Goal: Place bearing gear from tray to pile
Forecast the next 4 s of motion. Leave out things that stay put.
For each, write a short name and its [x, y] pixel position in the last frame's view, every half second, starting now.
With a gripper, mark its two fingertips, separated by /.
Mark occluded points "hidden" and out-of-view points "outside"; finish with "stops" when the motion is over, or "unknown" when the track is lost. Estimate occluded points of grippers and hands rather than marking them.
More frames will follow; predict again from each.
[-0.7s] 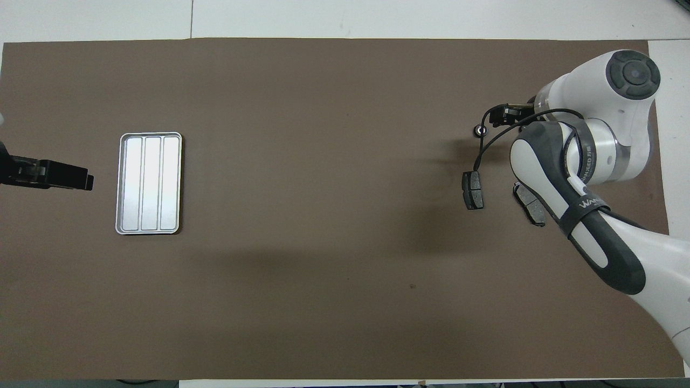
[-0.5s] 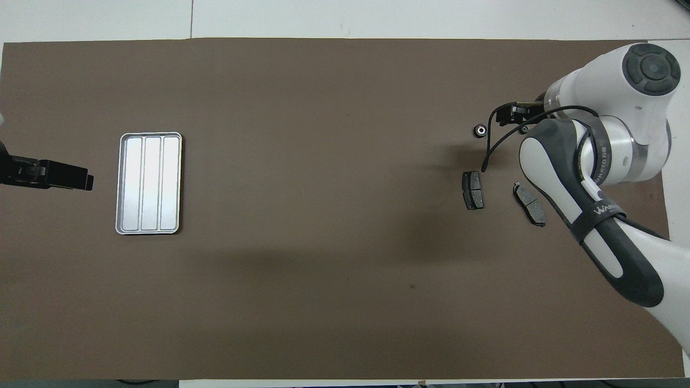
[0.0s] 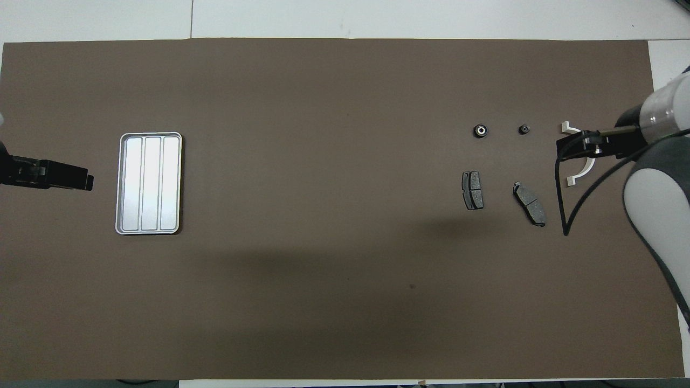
robot's right gripper: [615, 150]/[561, 153] [636, 192]/[577, 196] [636, 184]/[578, 187] [642, 163]/[584, 165] [644, 166]/[585, 168] [647, 163]/[588, 165] stops

